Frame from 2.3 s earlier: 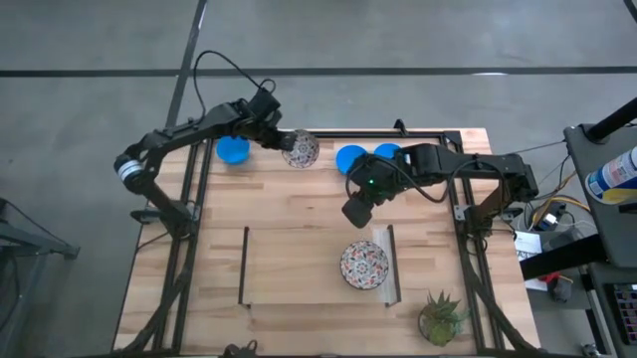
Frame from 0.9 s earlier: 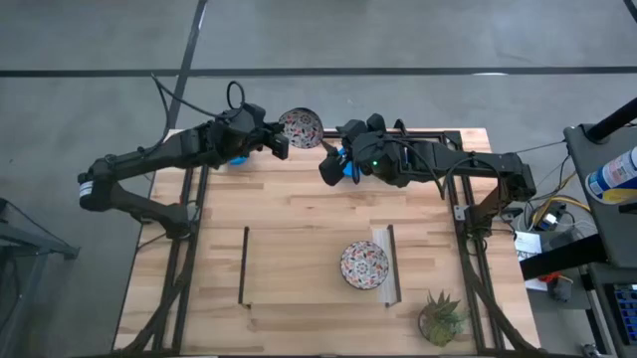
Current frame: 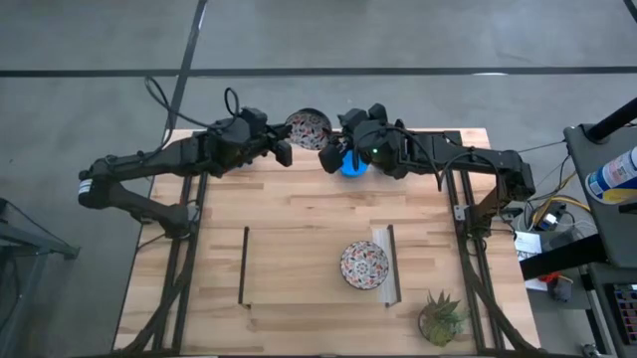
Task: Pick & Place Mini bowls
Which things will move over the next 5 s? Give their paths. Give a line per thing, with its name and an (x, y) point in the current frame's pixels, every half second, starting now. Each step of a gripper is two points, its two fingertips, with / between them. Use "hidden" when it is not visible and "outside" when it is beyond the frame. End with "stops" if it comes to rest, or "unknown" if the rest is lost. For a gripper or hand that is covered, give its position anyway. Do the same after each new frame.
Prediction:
patterned ceramic bowl: (308, 129) (309, 128) (315, 124) (320, 124) (330, 145) (346, 182) (358, 229) (366, 260) stops
robot's right gripper: (325, 128)/(338, 117) (324, 126)/(336, 115) (328, 119)/(329, 118) (329, 112)/(330, 112) (342, 126)/(343, 126) (350, 171)/(350, 171) (361, 222)/(361, 222) (371, 250)/(371, 250) stops

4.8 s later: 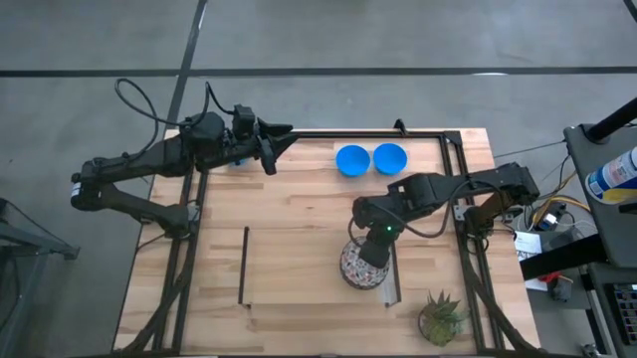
robot's right gripper: (371, 248)/(371, 247) (370, 249)/(370, 248) (369, 251)/(371, 247) (369, 252)/(371, 246) (368, 253)/(370, 248) (365, 243)/(367, 237) (367, 213)/(369, 209) (378, 198)/(382, 194) (392, 177)/(401, 174) (398, 168)/(407, 168) (396, 163)/(403, 164)

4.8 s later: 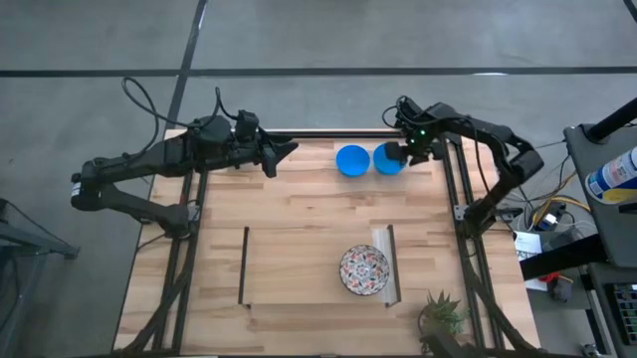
blue plastic bowl: (389, 158) (387, 157) (387, 157) (390, 158) (379, 152) (363, 142) (334, 127) (315, 118) (310, 117) (309, 128) (307, 154)
robot's left gripper: (291, 137)/(297, 143) (291, 137)/(297, 143) (291, 137)/(297, 144) (291, 138)/(297, 144) (291, 141)/(297, 147) (299, 142)/(306, 148) (297, 122)/(305, 132) (286, 112)/(296, 121) (289, 115)/(292, 117) (290, 123)/(291, 123) (289, 146)/(289, 146)
robot's right gripper: (399, 166)/(407, 167) (399, 165)/(405, 166) (399, 166)/(402, 166) (402, 160)/(402, 160) (405, 159)/(405, 159) (377, 139)/(377, 139) (351, 118)/(351, 118) (334, 110)/(334, 110) (331, 116)/(331, 116) (324, 117)/(332, 111) (322, 113)/(336, 99)

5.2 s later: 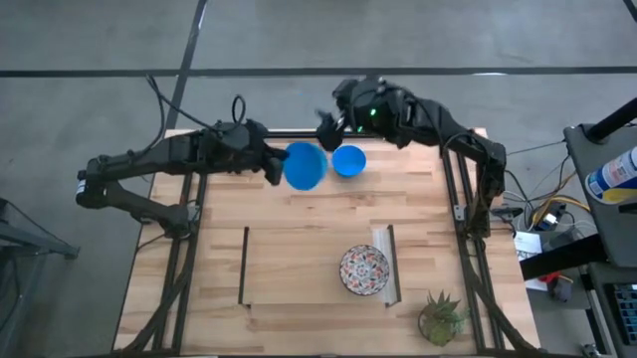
blue plastic bowl: (305, 166) (290, 211) (278, 254) (274, 266) (279, 267) (285, 268) stops
robot's left gripper: (289, 153)/(289, 153) (280, 195)/(280, 195) (274, 235)/(274, 235) (271, 246)/(271, 246) (276, 247)/(276, 247) (280, 245)/(281, 251) (290, 223)/(292, 231) (303, 194)/(305, 202) (292, 170)/(295, 178) stops
robot's right gripper: (315, 116)/(329, 101) (313, 115)/(328, 98) (313, 116)/(328, 99) (314, 117)/(328, 100) (315, 119)/(330, 103) (317, 120)/(331, 104) (331, 121)/(347, 109) (358, 125)/(373, 120) (365, 145)/(379, 140) (359, 158)/(372, 155) (359, 165)/(372, 164)

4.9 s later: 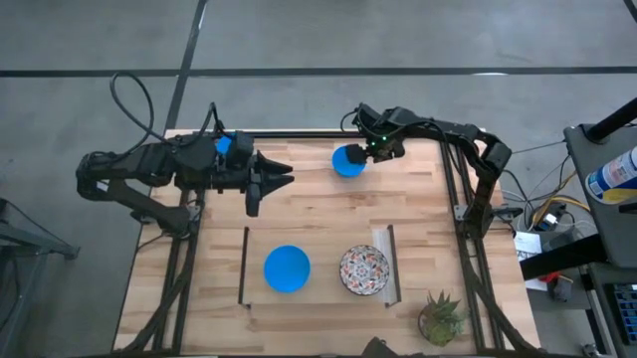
blue plastic bowl: (348, 161) (348, 161) (348, 161) (349, 164) (349, 164) (346, 150) (337, 140) (329, 133) (323, 129) (318, 128) (316, 134)
robot's left gripper: (292, 169)/(294, 176) (292, 169)/(294, 176) (292, 169)/(294, 176) (292, 170)/(294, 177) (292, 169)/(294, 177) (291, 156)/(295, 163) (294, 137)/(301, 144) (299, 136)/(306, 144) (298, 128)/(305, 135) (296, 126)/(297, 127) (297, 129)/(297, 129)
robot's right gripper: (359, 165)/(372, 163) (357, 166)/(369, 166) (359, 168)/(370, 169) (361, 170)/(365, 170) (362, 165)/(362, 165) (360, 148)/(360, 148) (353, 126)/(353, 126) (348, 124)/(348, 124) (341, 124)/(341, 124) (336, 127)/(337, 127) (331, 122)/(340, 116)

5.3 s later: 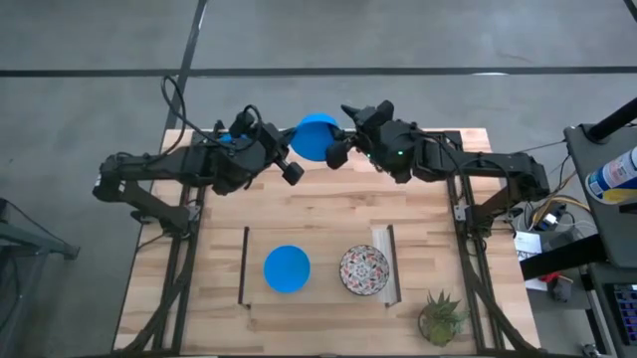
blue plastic bowl: (315, 137) (302, 171) (293, 217) (277, 250) (284, 262) stops
robot's left gripper: (295, 133)/(295, 133) (295, 143)/(295, 143) (287, 195)/(287, 195) (274, 234)/(274, 234) (283, 241)/(283, 241) (285, 243)/(285, 244) (281, 232)/(283, 242) (276, 198)/(279, 208) (263, 167)/(267, 176) (248, 146)/(253, 154) (237, 155)/(243, 162)
robot's right gripper: (329, 114)/(345, 103) (314, 132)/(326, 112) (322, 123)/(335, 106) (322, 125)/(334, 108) stops

